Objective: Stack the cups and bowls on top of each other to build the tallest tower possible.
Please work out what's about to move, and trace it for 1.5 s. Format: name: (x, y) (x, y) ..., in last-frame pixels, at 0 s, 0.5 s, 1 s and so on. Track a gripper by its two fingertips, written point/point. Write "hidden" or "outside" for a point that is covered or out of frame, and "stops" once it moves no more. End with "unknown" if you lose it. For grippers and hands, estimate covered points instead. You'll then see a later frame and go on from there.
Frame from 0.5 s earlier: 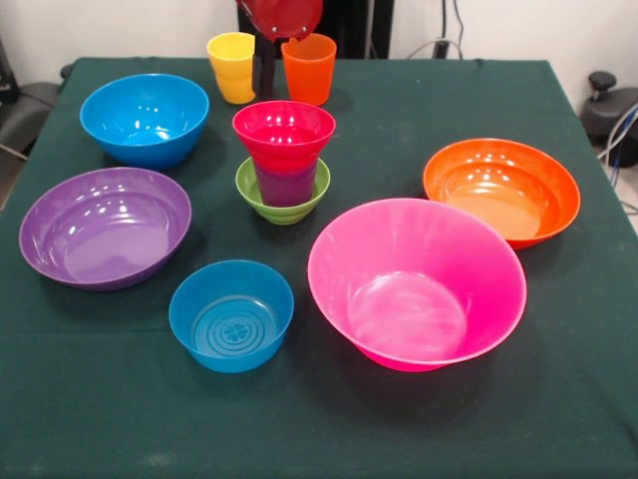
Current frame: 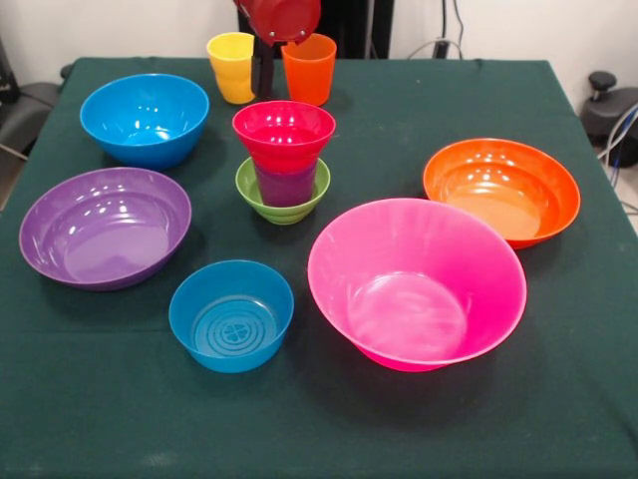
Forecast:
red robot gripper with black fingers: (257, 93)/(265, 99) (267, 125)/(276, 132) (281, 158)/(294, 165) (288, 175)/(303, 184)

